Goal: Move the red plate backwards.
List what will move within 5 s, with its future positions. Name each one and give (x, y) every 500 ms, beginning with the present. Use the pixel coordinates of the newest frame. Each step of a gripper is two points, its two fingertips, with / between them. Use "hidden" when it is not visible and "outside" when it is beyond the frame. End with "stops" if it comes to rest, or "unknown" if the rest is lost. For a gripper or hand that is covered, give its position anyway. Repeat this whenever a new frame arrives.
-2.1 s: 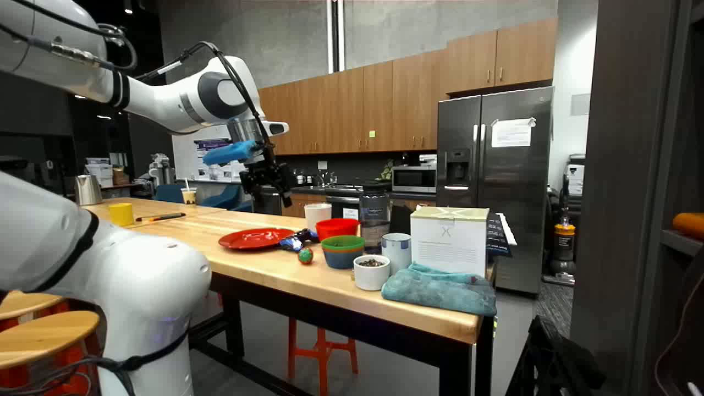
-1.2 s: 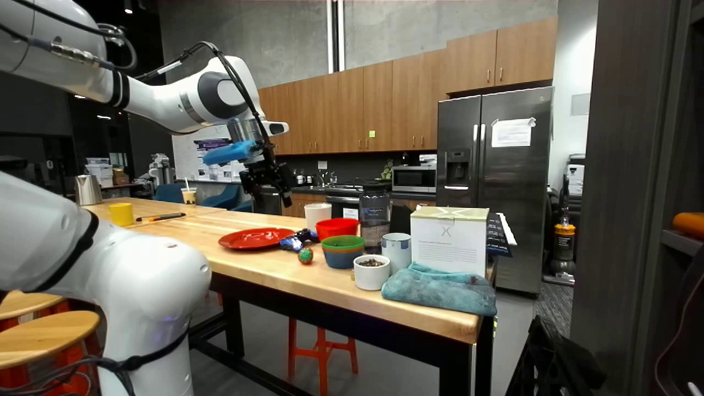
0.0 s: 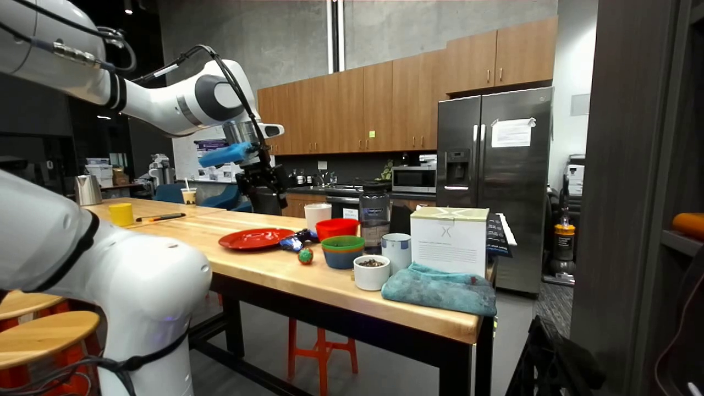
gripper: (284, 209)/(259, 211) (251, 225)/(226, 225) (223, 250)/(209, 251) (214, 260)/(213, 260) (209, 266)/(209, 266) (209, 265)/(209, 265) (226, 238)/(226, 238) (233, 232)/(233, 232) (233, 234)/(233, 234) (218, 258)/(218, 258) (218, 258)/(218, 258)

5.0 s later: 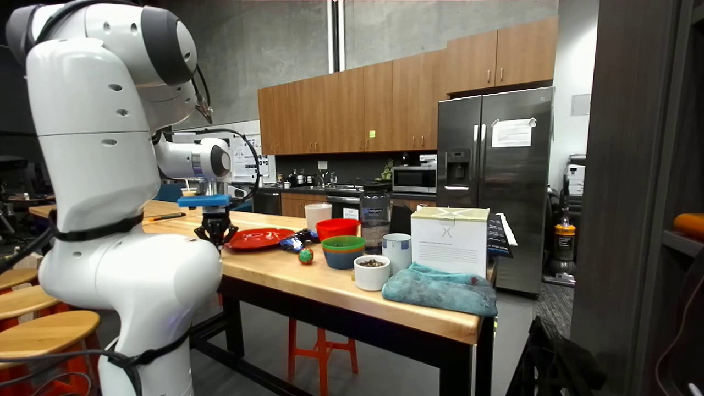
red plate: (257, 238) (259, 237) (263, 235) (268, 234) (275, 232) (279, 230) stops
gripper: (218, 258)/(218, 258) (222, 255)/(221, 255) (225, 249)/(225, 249) (230, 248)/(230, 248) (245, 247)/(245, 247) (249, 246)/(249, 246) (255, 243)/(255, 243) (255, 243)/(255, 243) (251, 233)/(250, 233) (246, 216)/(246, 216) (247, 210)/(240, 211)

